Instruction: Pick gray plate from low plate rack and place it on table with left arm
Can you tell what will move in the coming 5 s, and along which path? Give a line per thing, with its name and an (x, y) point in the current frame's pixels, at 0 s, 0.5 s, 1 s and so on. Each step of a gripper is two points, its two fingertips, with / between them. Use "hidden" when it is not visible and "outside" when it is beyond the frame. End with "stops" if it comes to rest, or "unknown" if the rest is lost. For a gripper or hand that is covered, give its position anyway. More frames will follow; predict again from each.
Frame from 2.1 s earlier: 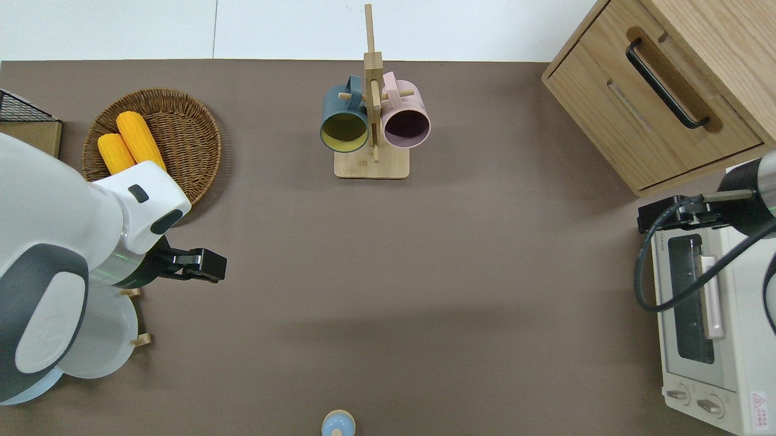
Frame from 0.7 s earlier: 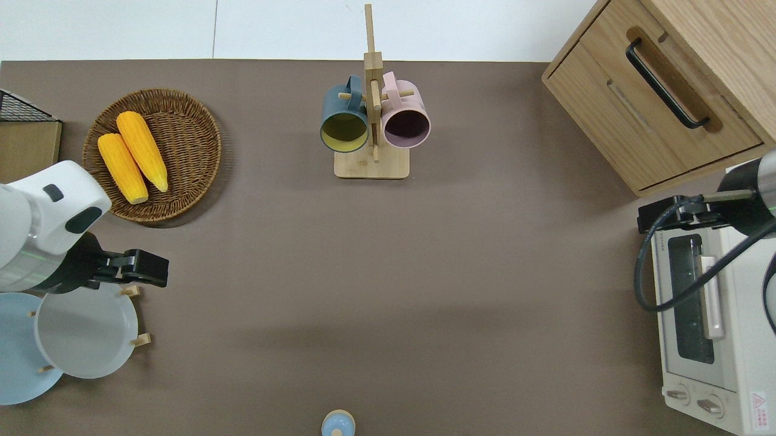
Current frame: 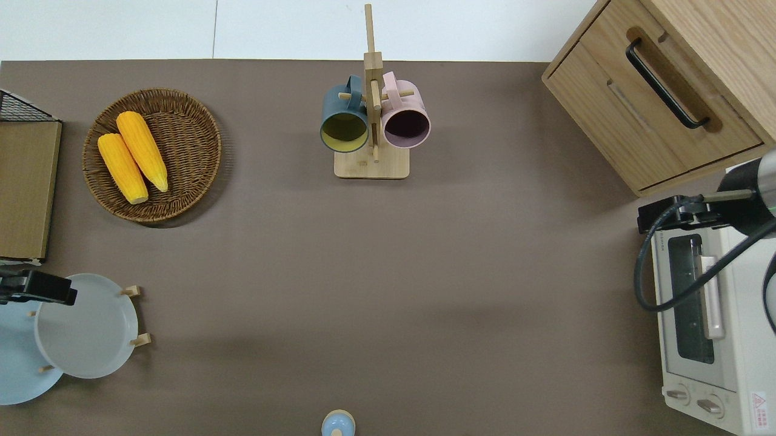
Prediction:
gray plate: (87, 326) (87, 326) (87, 326) (87, 326) (87, 326) (89, 326) (88, 326) (81, 329) (71, 336) (87, 339) (161, 339)
robot's left gripper: (68, 300)/(6, 299) (60, 305)/outside (66, 316)/(8, 318) (72, 322)/(17, 323) (84, 322)/(31, 323) (79, 323)/(46, 324) (66, 324)/(61, 324) (62, 325)/(57, 325) (48, 332)/(42, 332) (68, 334)/(62, 335) (142, 334)/(136, 334)

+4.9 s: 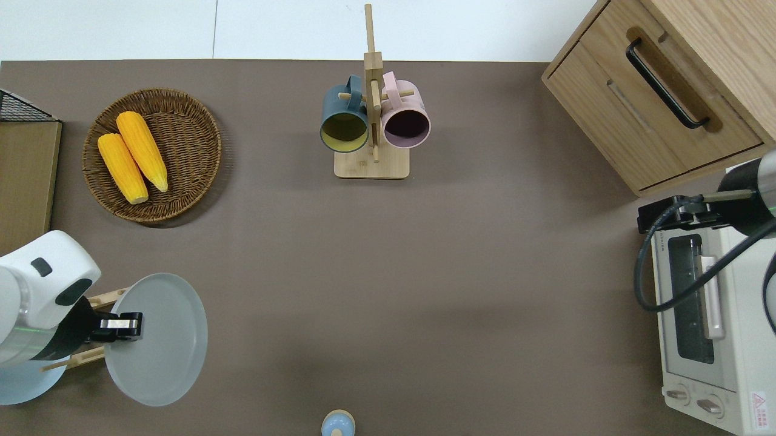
gray plate: (156, 339) (189, 338) (198, 341) (214, 344) (226, 355) (214, 358) (211, 352) (215, 346) stops
robot's left gripper: (134, 334)/(128, 334) (167, 332)/(162, 333) (177, 333)/(172, 334) (194, 337)/(190, 337) (212, 347)/(208, 347) (192, 352)/(189, 351) (191, 344)/(189, 344) (196, 341)/(187, 338) (194, 339)/(163, 329) (184, 323)/(148, 314) (160, 305)/(114, 304)

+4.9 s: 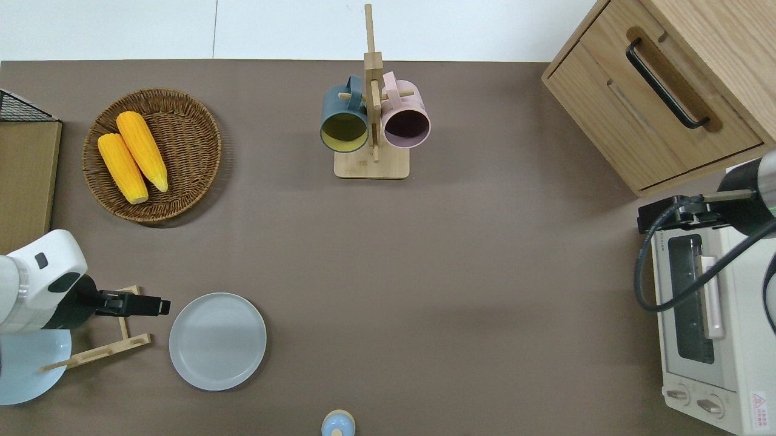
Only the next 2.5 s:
robot's left gripper: (165, 307)/(121, 306) (130, 291)/(75, 296) (116, 289)/(56, 295) (117, 291)/(56, 297) (124, 293)/(59, 296) (137, 291)/(72, 293)

